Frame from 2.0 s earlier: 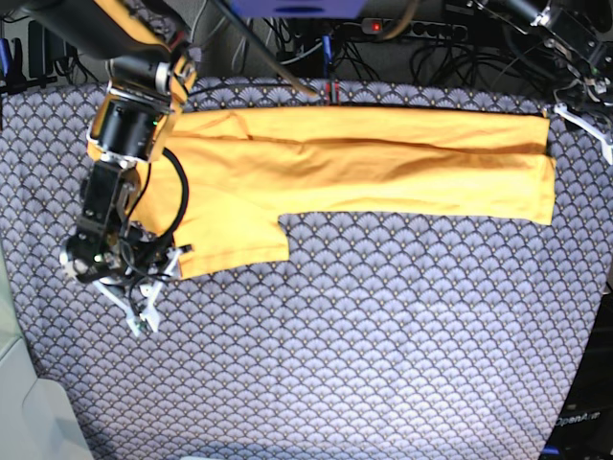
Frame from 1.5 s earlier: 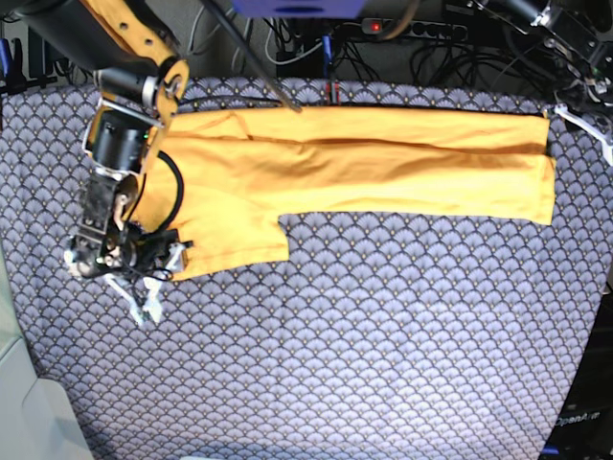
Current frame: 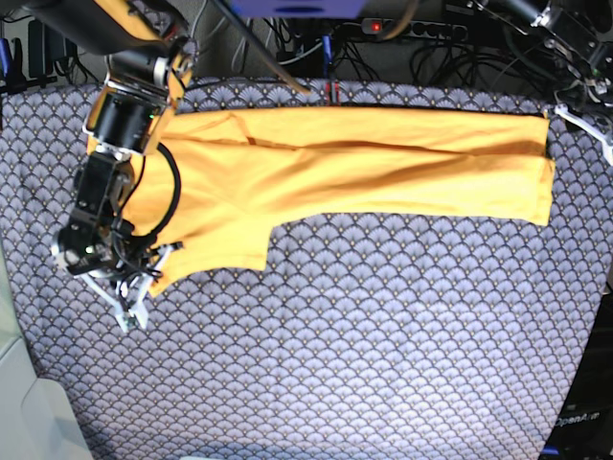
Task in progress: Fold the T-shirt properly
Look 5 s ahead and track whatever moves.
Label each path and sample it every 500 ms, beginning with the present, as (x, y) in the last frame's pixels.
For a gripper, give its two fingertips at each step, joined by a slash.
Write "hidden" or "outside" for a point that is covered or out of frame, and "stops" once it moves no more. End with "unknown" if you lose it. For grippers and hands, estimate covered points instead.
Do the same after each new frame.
yellow T-shirt: (309, 173) (315, 171) (320, 168) (325, 166) stops
robot's left gripper: (597, 122)/(573, 127) (596, 121)/(572, 127) (604, 121)/(580, 126) (603, 115)/(579, 120) (610, 113)/(586, 118) (611, 109)/(587, 113) (611, 110)/(587, 114) (611, 110)/(587, 114) outside/(606, 146) outside/(583, 172) (600, 191)/(565, 194)
robot's right gripper: (154, 271)/(152, 271) (159, 234)/(157, 234) (162, 198)/(160, 199) (156, 170)/(154, 171) (148, 164)/(147, 164) (138, 159)/(136, 160) (135, 158)/(134, 158) (147, 153)/(118, 165) (146, 157)/(119, 167) stops

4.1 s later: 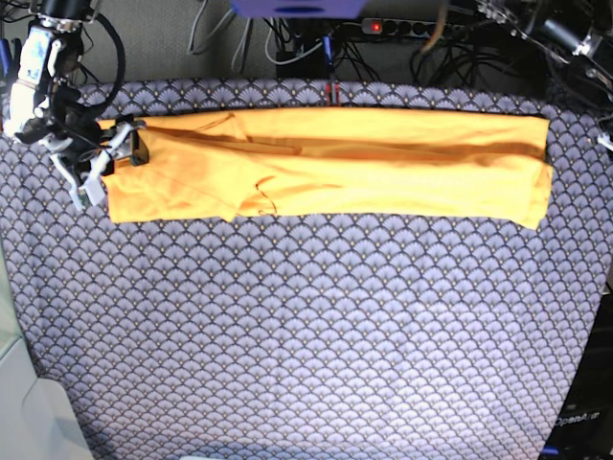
yellow T-shirt: (328, 164) (328, 164) (328, 164) (327, 164) (325, 165) (321, 159) (309, 158) (292, 162) (275, 166) (266, 167) (262, 166)
robot's left gripper: outside/(611, 156) outside/(586, 177) (585, 191)/(550, 194) (561, 180)/(528, 183) (546, 166)/(515, 170) (523, 165)/(519, 165) (521, 190)/(517, 189) (462, 218)/(458, 216) (360, 213)/(357, 209) (308, 189)/(303, 188) (296, 179)/(292, 179)

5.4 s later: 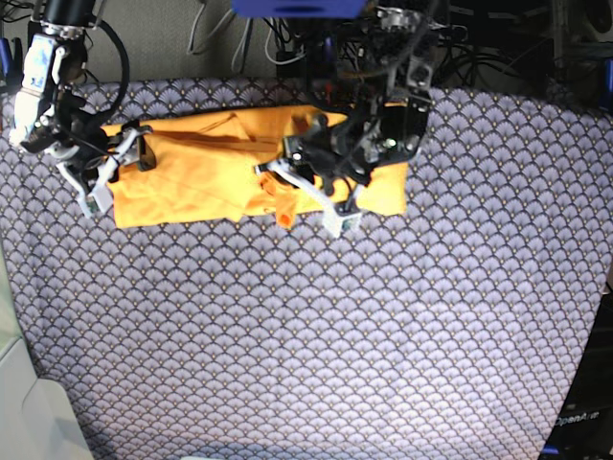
robot's left gripper: (283, 174)/(279, 175) (282, 178)/(278, 179) (342, 221)/(302, 221) (416, 169)/(382, 179) (410, 177)/(380, 189) (413, 179)/(383, 192) (410, 177)/(381, 190) (411, 178)/(383, 190) (421, 195)/(390, 206) (466, 205)/(443, 220) (502, 188)/(483, 206)
robot's right gripper: (153, 165)/(126, 175) (153, 165)/(126, 175) (153, 166)/(126, 176) (135, 191)/(106, 204) (112, 178)/(84, 185) (122, 178)/(96, 182) (114, 192)/(90, 197) (127, 186)/(103, 190) (129, 176)/(105, 178) (135, 178)/(113, 180) (130, 178)/(107, 180)

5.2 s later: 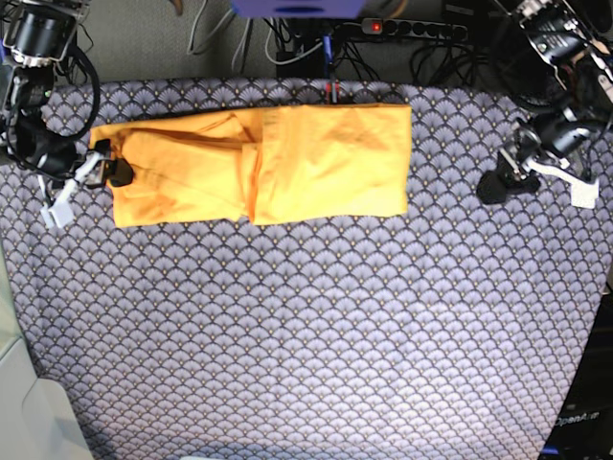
yellow T-shirt: (259, 165) (259, 165) (266, 160) (271, 157) stops
robot's right gripper: (130, 178)/(107, 180) (133, 181)/(114, 179) (132, 175)/(129, 176) (147, 160)/(144, 161) (153, 184)/(151, 185) (142, 161)/(139, 161) (135, 153)/(115, 157) (133, 156)/(114, 158) (131, 158)/(113, 160) (140, 157)/(123, 157) (161, 158)/(144, 159)

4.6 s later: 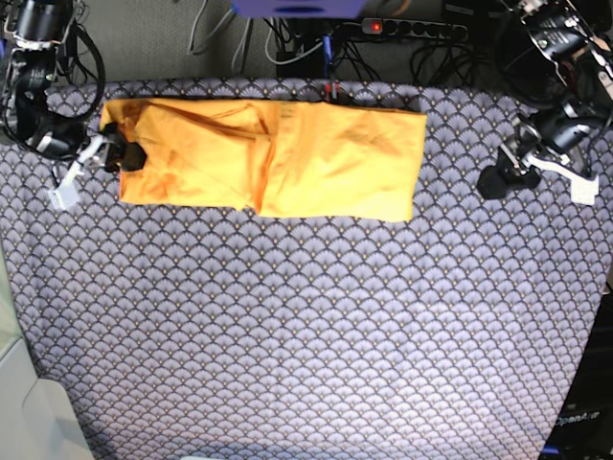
yellow T-shirt: (270, 157) (273, 157) (280, 158) (295, 159) (309, 161) (330, 167) (343, 171) (353, 174) (362, 174) (368, 172) (367, 171)
robot's left gripper: (502, 176)/(483, 194) (502, 176)/(483, 193) (502, 176)/(483, 193) (528, 179)/(508, 196) (559, 180)/(542, 199) (560, 180)/(543, 199) (570, 172)/(553, 192) (591, 163)/(577, 185) stops
robot's right gripper: (147, 157)/(129, 158) (163, 158)/(147, 159) (159, 154)/(156, 154) (184, 170)/(181, 172) (233, 172)/(230, 175) (286, 191)/(283, 194) (319, 201)/(315, 204) (368, 202)/(365, 206) (397, 187)/(394, 190) (420, 177)/(417, 180) (428, 173)/(414, 190)

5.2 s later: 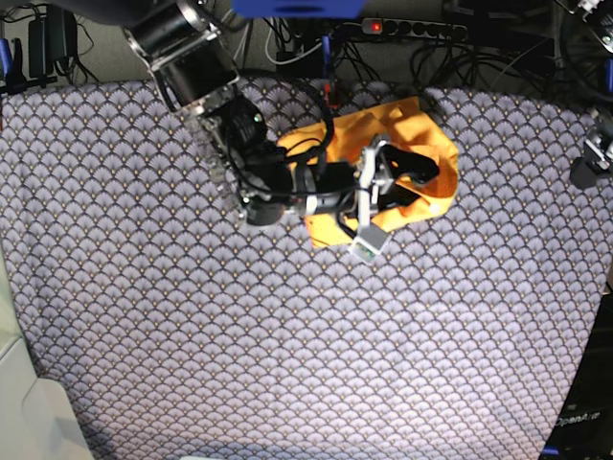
yellow T-shirt: (371, 171) (373, 170) (374, 170) (375, 167) (375, 167) (375, 167) (374, 167) (372, 167) (369, 168) (363, 170) (357, 172)
robot's left gripper: (589, 162)/(576, 184) (589, 163)/(576, 185) (574, 165)/(559, 186) (569, 171)/(553, 191) (462, 167)/(439, 181) (463, 161)/(437, 171) (487, 152)/(461, 164) (452, 166)/(428, 178) (449, 169)/(425, 182) (430, 184)/(405, 196) (403, 178)/(380, 191)
robot's right gripper: (433, 170)/(418, 189) (421, 164)/(410, 192) (384, 153)/(378, 163) (396, 134)/(391, 145) (303, 168)/(297, 180) (350, 180)/(344, 192) (337, 199)/(330, 207) (287, 194)/(281, 202) (335, 189)/(329, 199) (303, 175)/(297, 182) (260, 190)/(253, 198)

